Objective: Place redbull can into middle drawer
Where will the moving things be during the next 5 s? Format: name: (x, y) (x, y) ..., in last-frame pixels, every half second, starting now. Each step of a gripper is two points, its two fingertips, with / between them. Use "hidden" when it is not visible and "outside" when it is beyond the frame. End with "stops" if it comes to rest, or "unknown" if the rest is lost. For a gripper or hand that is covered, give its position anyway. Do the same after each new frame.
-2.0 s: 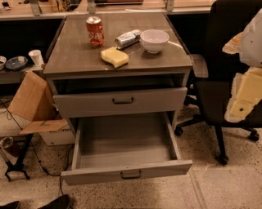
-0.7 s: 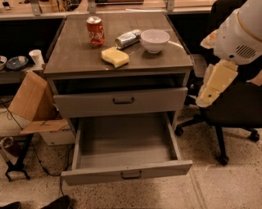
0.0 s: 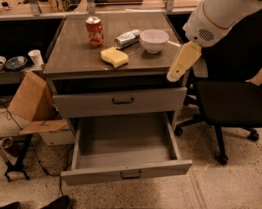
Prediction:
robot gripper with yellow fingers: (172, 78)/(184, 29) (154, 67)/(172, 29) (143, 60)/(163, 26) (136, 57)/(157, 25) (129, 55)/(151, 23) (105, 48)/(127, 18) (81, 41)/(100, 13) (93, 38)/(112, 12) (105, 36)/(124, 12) (114, 34)/(132, 12) (114, 34)/(132, 14)

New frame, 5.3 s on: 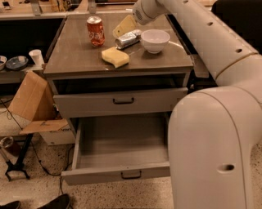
robot gripper with yellow fingers: (115, 34)/(132, 15) (109, 36)/(124, 18) (104, 38)/(120, 20) (104, 39)/(119, 22) (107, 39)/(122, 23) (113, 39)/(126, 24) (116, 38)/(129, 24) (117, 37)/(130, 24) (115, 39)/(128, 24) (114, 40)/(126, 25) (113, 40)/(125, 26)

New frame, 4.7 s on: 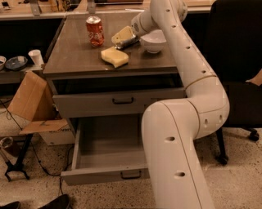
silver Red Bull can: (128, 40) (128, 40) (128, 40) (128, 40) (129, 40) (128, 40) (128, 40) (127, 41) (127, 40) (126, 38) (125, 33)
robot gripper with yellow fingers: (113, 41)/(126, 26) (112, 41)/(124, 26) (108, 41)/(121, 27) (109, 41)/(121, 27) (110, 40)/(122, 28) (110, 41)/(122, 29) (110, 43)/(122, 31) (111, 44)/(120, 34) (113, 42)/(120, 36) (114, 39)/(119, 36) (114, 34)/(119, 31)

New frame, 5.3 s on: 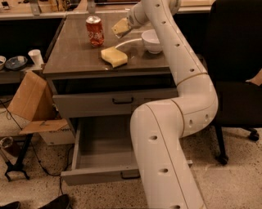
silver Red Bull can: (125, 29) (120, 23) (116, 17) (109, 11) (99, 5) (92, 0) hidden hidden hidden hidden hidden
robot gripper with yellow fingers: (114, 30)/(118, 28) (109, 24)/(114, 22) (105, 17)/(109, 17) (102, 13)/(106, 13) outside outside outside outside outside outside outside

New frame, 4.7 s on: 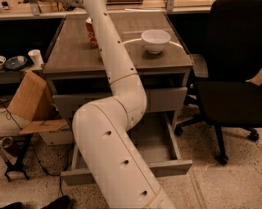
silver Red Bull can: hidden hidden hidden hidden (6, 9) (27, 13) (53, 16) (76, 40) (102, 69) (121, 94) (131, 111)
robot gripper with yellow fingers: outside outside outside outside (0, 1)/(1, 9) (9, 4)/(15, 12) (34, 7)/(42, 16) (59, 30)/(66, 39) (86, 62)/(93, 69) (106, 89)/(113, 93) (119, 108)/(124, 111)

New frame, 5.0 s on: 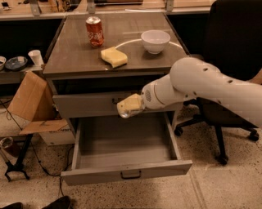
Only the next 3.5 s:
silver Red Bull can: (131, 111) (129, 120) (126, 129) (114, 135) (106, 142) (105, 144) (102, 143) (102, 143)
robot gripper with yellow fingers: (119, 108)/(124, 111) (117, 117)/(122, 120) (116, 126)/(120, 129) (104, 133)/(108, 135) (97, 140)/(102, 143) (96, 142)/(100, 144) (93, 141)/(97, 144) (93, 141)/(97, 144)

